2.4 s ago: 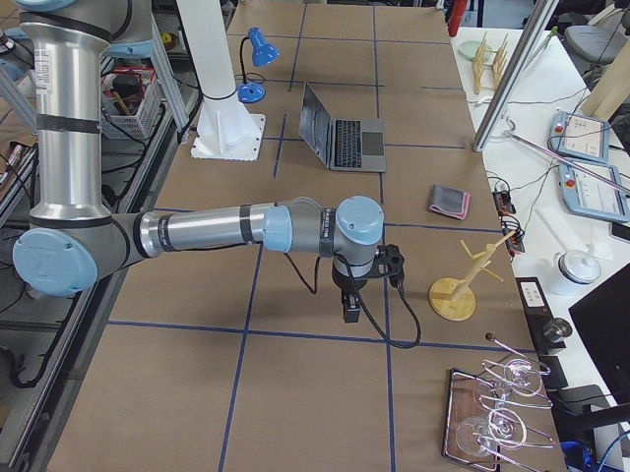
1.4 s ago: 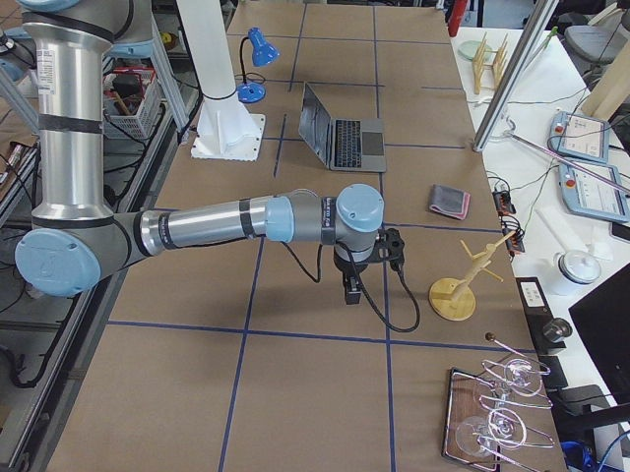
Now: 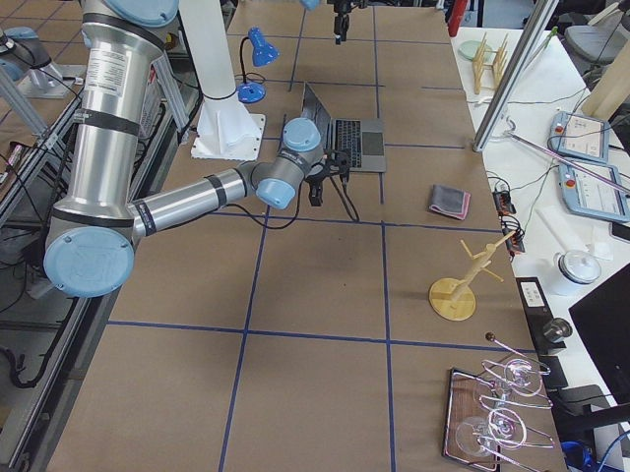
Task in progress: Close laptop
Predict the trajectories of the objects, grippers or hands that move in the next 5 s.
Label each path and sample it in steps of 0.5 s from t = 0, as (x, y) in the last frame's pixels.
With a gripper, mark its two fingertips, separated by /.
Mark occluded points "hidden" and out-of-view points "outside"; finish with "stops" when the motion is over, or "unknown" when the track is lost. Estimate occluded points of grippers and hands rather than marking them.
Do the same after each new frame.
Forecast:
grey laptop: (341, 136) (341, 136) (341, 136) (341, 136) (341, 136) (341, 136) (342, 135) (343, 135) (348, 135) (353, 135) (356, 136)
robot's left gripper: (344, 47)/(339, 49) (324, 72)/(318, 71) (307, 87)/(302, 86) (303, 89)/(302, 89) (306, 92)/(306, 92) (302, 95)/(302, 95) (301, 95)/(301, 95) (307, 93)/(307, 93) (322, 87)/(322, 87) (337, 91)/(337, 91) (351, 98)/(351, 98)
robot's right gripper: (321, 174)/(319, 201) (301, 164)/(301, 189) (291, 160)/(291, 176) (289, 155)/(289, 155) (294, 139)/(294, 139) (296, 138)/(296, 138) (296, 137)/(296, 137) (302, 135)/(302, 135) (314, 130)/(314, 130) (330, 131)/(330, 131) (352, 131)/(352, 131)

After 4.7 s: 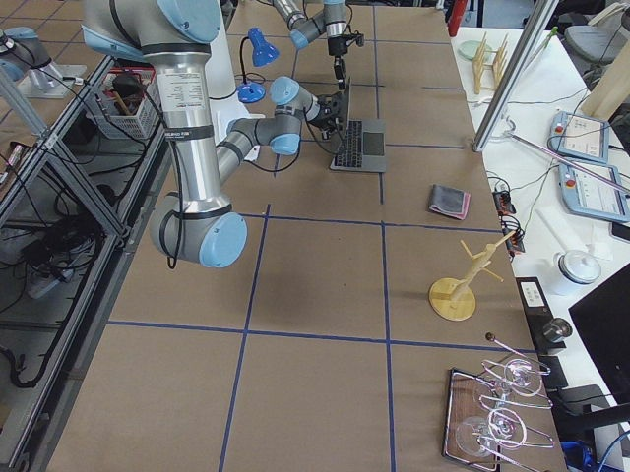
robot's left gripper: (343, 94)/(343, 94) (355, 101)/(355, 101) (360, 115)/(360, 115) (361, 116)/(361, 116) (368, 87)/(368, 94) (374, 33)/(368, 45) (361, 0)/(358, 9) outside/(344, 5) stops
robot's right gripper: (341, 129)/(341, 129) (357, 138)/(357, 138) (362, 159)/(362, 159) (365, 159)/(364, 165) (379, 164)/(375, 183) (375, 202)/(378, 224) (352, 258)/(361, 288) (326, 283)/(332, 316) stops

